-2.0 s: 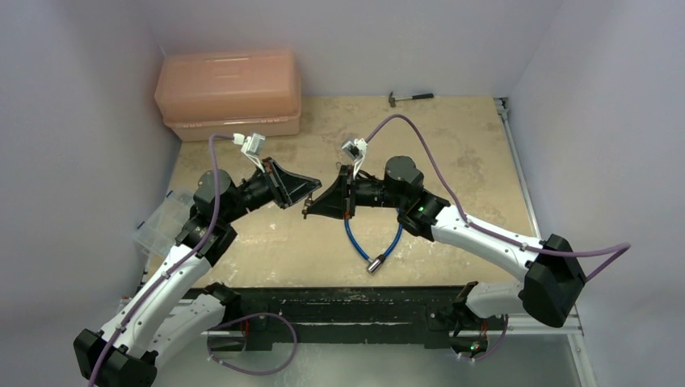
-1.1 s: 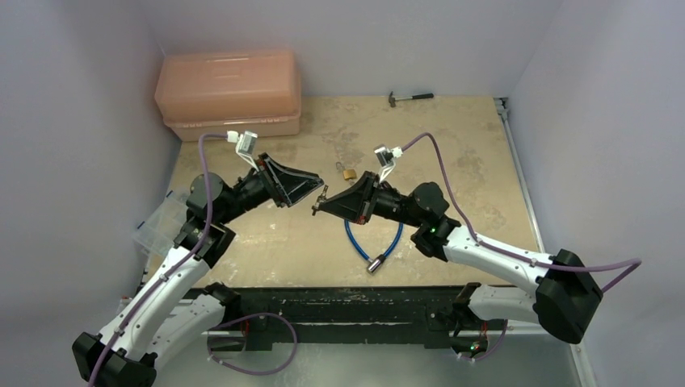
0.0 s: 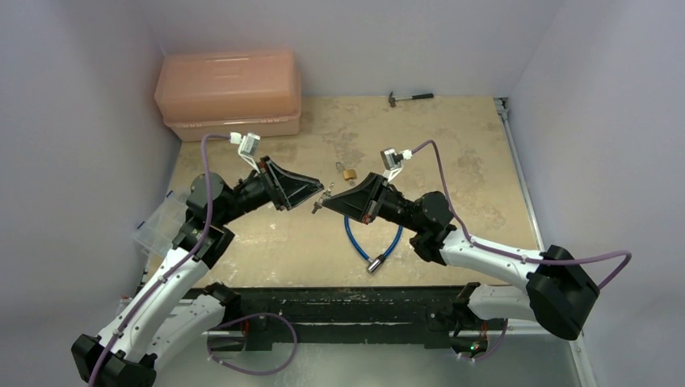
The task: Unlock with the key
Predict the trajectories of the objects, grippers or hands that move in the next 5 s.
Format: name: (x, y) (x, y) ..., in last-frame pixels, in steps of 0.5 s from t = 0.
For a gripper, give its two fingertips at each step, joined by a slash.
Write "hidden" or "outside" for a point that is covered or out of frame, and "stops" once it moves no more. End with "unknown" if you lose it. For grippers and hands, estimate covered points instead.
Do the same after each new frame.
robot's right gripper: (324, 201)/(324, 200) (322, 197)/(321, 197) (321, 198)/(321, 198) (321, 199)/(320, 198) (318, 197)/(317, 196) (317, 195)/(316, 195) (316, 195)/(316, 194) (319, 202)/(320, 196) (329, 192)/(334, 184) (326, 188)/(329, 184) (327, 186)/(327, 186)

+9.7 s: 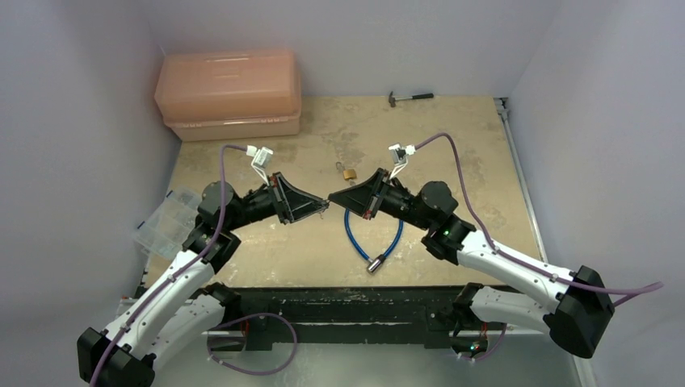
small keys on a ring: (323, 206) (323, 204) (322, 201) (316, 211) (312, 225) (312, 229) (313, 228) (314, 227) (319, 231) (332, 244) (339, 245)
blue cable lock: (372, 228) (372, 228) (372, 228) (372, 228) (372, 228) (372, 228) (365, 226) (354, 224) (355, 223) (366, 214) (370, 211)
robot's left gripper: (325, 201)/(326, 201) (325, 199)/(326, 199) (322, 196)/(323, 196) (311, 200)/(313, 200) (311, 224)/(314, 225) (313, 225)/(315, 226) (313, 224)/(315, 225) (313, 223)/(316, 224) (319, 227)/(321, 227) (332, 240)/(334, 241) (342, 242)/(343, 242)
robot's right gripper: (331, 194)/(332, 193) (334, 195)/(334, 195) (342, 193)/(352, 193) (365, 206)/(385, 217) (371, 230)/(388, 243) (372, 252)/(388, 263) (370, 254)/(378, 259) (362, 252)/(365, 255) (367, 248)/(371, 252) (372, 238)/(374, 243) (372, 233)/(373, 239)

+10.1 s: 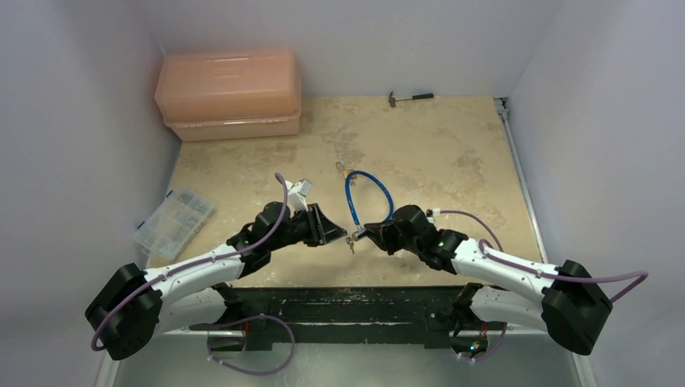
robot's left gripper: (342, 231)/(346, 231) (346, 237)/(348, 237) (349, 237)/(350, 237) (358, 241)/(359, 241) (357, 231)/(362, 232) (353, 238)/(361, 241) (359, 241)/(361, 242) stops

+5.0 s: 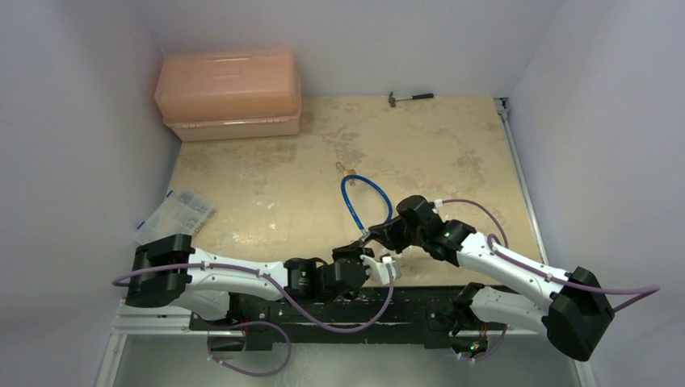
small keys on a ring: (360, 245) (359, 244) (359, 245) (359, 246) (359, 246) (361, 247) (363, 247) (373, 248) (383, 231) (386, 217) (380, 213)
blue cable lock: (366, 207) (366, 205) (366, 207) (366, 205) (367, 204) (370, 202) (374, 197) (368, 193) (358, 177) (349, 172) (346, 170)
robot's left gripper: (360, 243)/(361, 245) (353, 231)/(361, 248) (333, 213)/(361, 236) (339, 216)/(365, 223) (348, 216)/(369, 218) (357, 218)/(369, 219) (368, 217)/(371, 217) (353, 212)/(355, 212) (327, 204)/(329, 203) (310, 197)/(313, 196) (313, 190)/(315, 189)
robot's right gripper: (372, 230)/(375, 235) (372, 226)/(375, 232) (373, 229)/(376, 234) (375, 226)/(377, 232) (376, 225)/(378, 230) (377, 226)/(379, 231) (379, 225)/(382, 229) (385, 227)/(389, 230) (394, 202)/(399, 205) (393, 190)/(399, 192) (385, 185)/(393, 187)

